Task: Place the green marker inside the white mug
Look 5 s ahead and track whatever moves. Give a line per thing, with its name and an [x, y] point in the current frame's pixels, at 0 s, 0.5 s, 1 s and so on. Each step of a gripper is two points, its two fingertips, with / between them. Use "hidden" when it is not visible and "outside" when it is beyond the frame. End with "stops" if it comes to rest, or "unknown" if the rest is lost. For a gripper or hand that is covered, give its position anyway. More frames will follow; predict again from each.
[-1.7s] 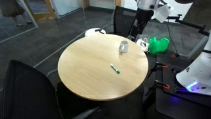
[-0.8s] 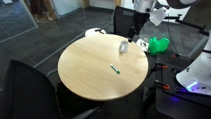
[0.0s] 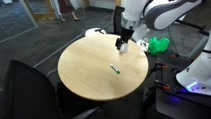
gripper: [125, 43]/[118, 49] [122, 47]/[114, 53] [120, 49]/[112, 55] [121, 51]/[113, 57] [123, 56]/[115, 62] [121, 60]/[114, 65] [120, 64]/[113, 69] [118, 65]/[111, 69] [115, 66]/[111, 68] [113, 66]/[112, 67] [113, 65]/[111, 66]

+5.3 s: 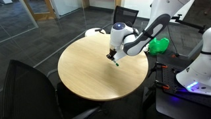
green and white marker: [114, 61] [118, 51] [120, 46] [121, 46] hidden hidden hidden hidden hidden hidden hidden
gripper: [113, 59]/[112, 60] [118, 47]/[116, 48] [122, 42]/[120, 43] [122, 41]/[120, 42] [125, 35]/[123, 36] [128, 32]/[126, 32] [128, 33]/[126, 32] [127, 32]/[126, 32] [127, 33]/[125, 33] [127, 36]/[125, 36] [129, 36]/[123, 35]

